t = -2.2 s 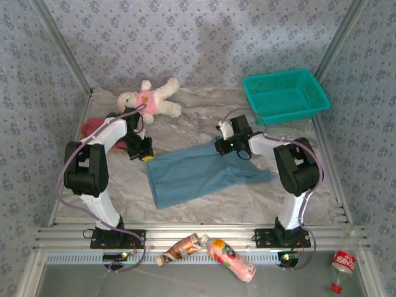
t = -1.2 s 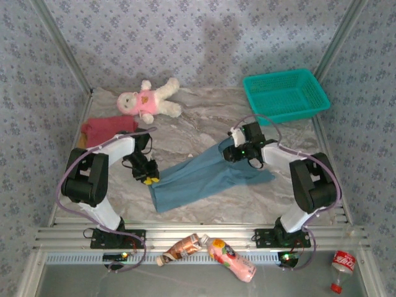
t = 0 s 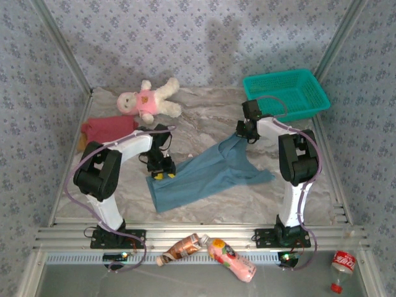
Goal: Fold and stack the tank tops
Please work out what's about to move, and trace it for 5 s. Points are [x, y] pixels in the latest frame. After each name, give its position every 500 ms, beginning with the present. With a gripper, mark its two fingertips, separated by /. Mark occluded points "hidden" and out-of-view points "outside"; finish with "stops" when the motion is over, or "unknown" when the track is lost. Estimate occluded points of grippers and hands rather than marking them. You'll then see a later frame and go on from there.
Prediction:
blue tank top: [206, 175] [207, 176] [208, 177] [208, 177] [208, 177] [208, 177] [208, 177] [204, 179] [197, 176] [194, 163] [196, 157]
robot's left gripper: [163, 179]/[172, 177] [162, 184]/[171, 183] [163, 184]/[171, 183] [164, 180]/[173, 179] [163, 171]/[172, 170] [163, 178]/[171, 177] [162, 181]/[170, 181] [160, 183]/[168, 182] [162, 191]/[170, 189] [157, 186]/[167, 184] [154, 199]/[164, 196]
robot's right gripper: [242, 133]/[244, 134] [252, 142]/[253, 142] [256, 141]/[257, 142] [256, 144]/[260, 148] [257, 145]/[263, 148] [239, 136]/[243, 137] [245, 144]/[248, 145] [225, 160]/[229, 161] [219, 156]/[221, 156] [202, 136]/[206, 135] [188, 182]/[195, 174]

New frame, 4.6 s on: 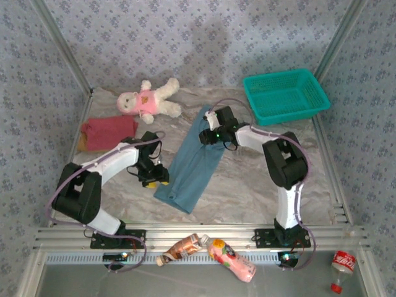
blue tank top: [194, 160] [197, 156] [198, 155] [198, 155] [202, 145] [203, 144] [204, 140] [204, 140] [205, 140] [206, 140] [199, 145]
robot's left gripper: [156, 186]/[166, 184] [153, 199]/[164, 196] [158, 195]/[163, 193] [157, 191]/[157, 191] [168, 159]/[168, 159] [182, 141]/[182, 141] [182, 132]/[188, 131] [179, 129]/[187, 127] [166, 156]/[175, 155] [171, 153]/[177, 151] [171, 154]/[171, 154]
robot's right gripper: [201, 138]/[207, 136] [185, 192]/[191, 183] [181, 208]/[184, 198] [180, 204]/[180, 203] [187, 175]/[187, 174] [203, 156]/[203, 156] [208, 150]/[212, 149] [218, 140]/[222, 139] [191, 171]/[197, 164] [192, 174]/[196, 167] [192, 171]/[193, 170]

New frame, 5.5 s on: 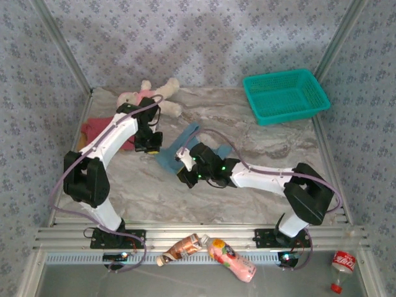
blue tank top: [187, 152] [189, 152] [197, 150] [201, 150] [204, 150] [204, 150] [201, 148] [195, 148] [189, 149] stops
robot's left gripper: [156, 152]/[156, 152] [174, 133]/[174, 133] [192, 126]/[192, 126] [190, 123]/[199, 122] [180, 139]/[189, 138] [184, 139]/[193, 138] [189, 141]/[191, 140] [179, 135]/[179, 135] [176, 146]/[183, 143] [175, 143]/[183, 140] [180, 147]/[181, 147]
robot's right gripper: [178, 175]/[179, 174] [195, 154]/[196, 154] [213, 148]/[214, 148] [221, 149]/[224, 149] [220, 152]/[231, 153] [218, 158]/[230, 161] [217, 153]/[221, 155] [210, 152]/[211, 152] stops

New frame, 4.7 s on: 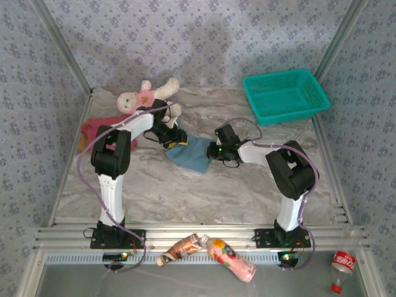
blue tank top: [189, 151] [187, 152] [161, 142] [138, 132] [127, 123] [122, 129] [120, 133] stops
robot's left gripper: [178, 147]/[186, 144] [175, 146]/[176, 145] [151, 134]/[152, 134] [126, 125]/[127, 125] [114, 111]/[115, 111] [103, 129]/[104, 129] [97, 136]/[104, 134] [81, 126]/[99, 121] [98, 133]/[117, 128] [128, 135]/[144, 136] [127, 131]/[139, 137]
robot's right gripper: [209, 153]/[210, 154] [207, 154]/[208, 154] [179, 145]/[180, 145] [151, 130]/[151, 130] [142, 122]/[143, 122] [138, 129]/[140, 129] [146, 128]/[152, 126] [176, 118]/[185, 117] [204, 132]/[215, 131] [226, 144]/[239, 144] [232, 146]/[245, 147]

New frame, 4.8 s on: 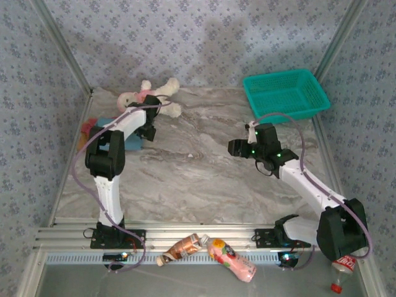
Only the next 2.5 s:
robot's left gripper: [130, 133]/[145, 138] [125, 127]/[132, 131] [114, 121]/[118, 124] [122, 128]/[129, 135] [112, 126]/[133, 135] [105, 153]/[127, 149]
robot's right gripper: [230, 145]/[244, 146] [232, 146]/[246, 147] [232, 146]/[245, 147] [233, 146]/[246, 147] [243, 138]/[258, 139] [259, 137]/[280, 139]

